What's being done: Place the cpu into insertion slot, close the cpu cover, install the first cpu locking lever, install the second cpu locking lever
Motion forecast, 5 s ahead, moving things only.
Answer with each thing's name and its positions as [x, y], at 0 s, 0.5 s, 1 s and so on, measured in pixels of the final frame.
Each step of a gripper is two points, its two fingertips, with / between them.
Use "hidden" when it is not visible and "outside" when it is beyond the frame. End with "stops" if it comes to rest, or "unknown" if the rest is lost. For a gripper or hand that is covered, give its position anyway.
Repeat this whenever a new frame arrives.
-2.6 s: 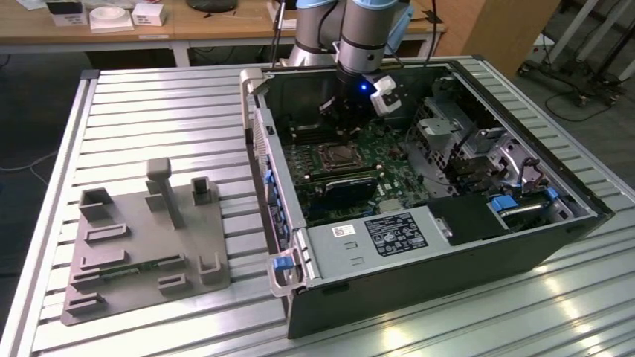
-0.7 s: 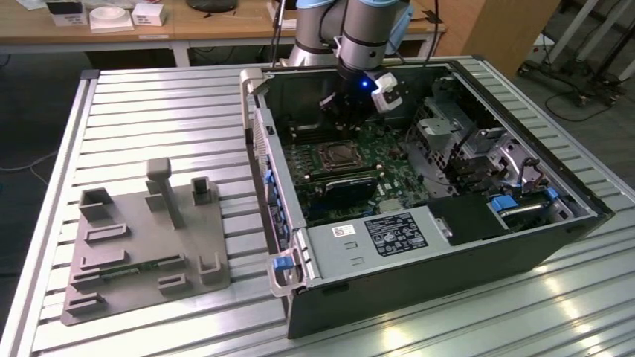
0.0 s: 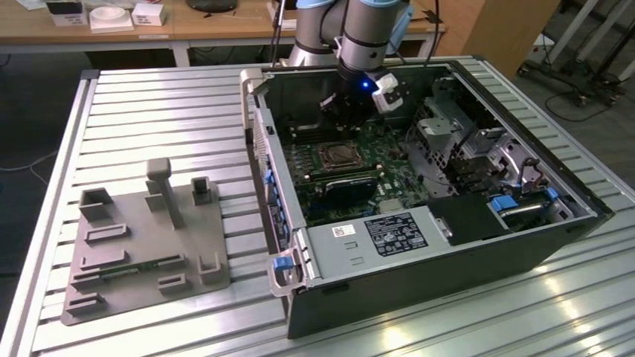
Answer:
gripper: [343, 137]/[342, 137] [343, 137]/[343, 137] [343, 138]/[343, 138] [344, 140]/[344, 140] [345, 143]/[345, 143] [348, 143]/[347, 143] [350, 143]/[349, 143] [351, 140]/[350, 140] [352, 140]/[352, 140] [353, 143]/[353, 143] [354, 145]/[354, 145]

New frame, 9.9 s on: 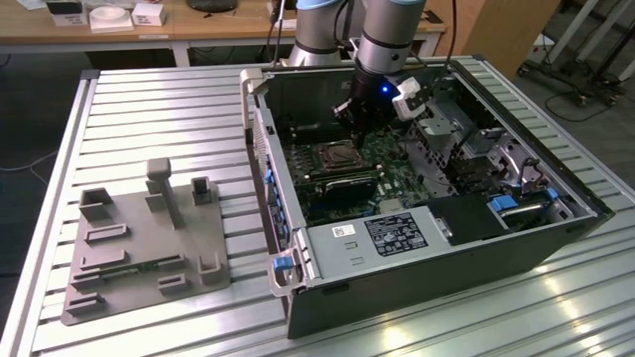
gripper: [357, 146]/[357, 146] [357, 145]/[357, 145] [358, 142]/[358, 142] [358, 144]/[358, 144] [357, 146]/[357, 146] [356, 149]/[355, 149] [355, 152]/[355, 152] [353, 154]/[352, 154] [345, 157]/[345, 157] [339, 159]/[338, 159] [335, 162]/[335, 162]

